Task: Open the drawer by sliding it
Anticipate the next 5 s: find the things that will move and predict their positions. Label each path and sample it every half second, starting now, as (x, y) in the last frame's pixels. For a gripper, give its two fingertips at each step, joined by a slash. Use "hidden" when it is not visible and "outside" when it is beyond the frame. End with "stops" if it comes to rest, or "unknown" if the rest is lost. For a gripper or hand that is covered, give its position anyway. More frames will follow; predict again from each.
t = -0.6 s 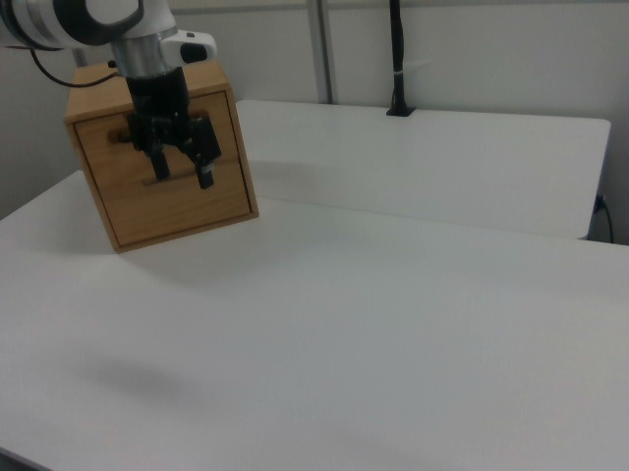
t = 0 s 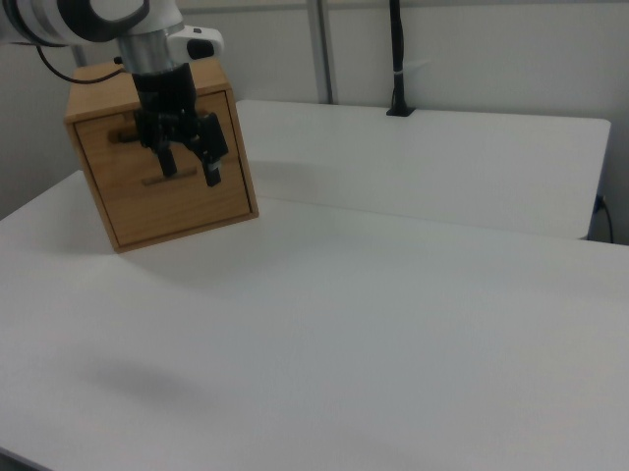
wooden drawer with black handle: (158, 138) (158, 138) (158, 138) (158, 138) (158, 138) (158, 138) (159, 141) (160, 146) (160, 151) (162, 164) (162, 167)
gripper: (215, 183)/(175, 175) (198, 172)/(157, 158) (164, 151)/(136, 128) (166, 152)/(152, 120) (163, 150)/(154, 125) (164, 145)/(155, 123) (164, 138)/(161, 131) (163, 138)/(161, 132) (166, 153)/(165, 147) (174, 175)/(173, 170) (186, 183)/(183, 156)

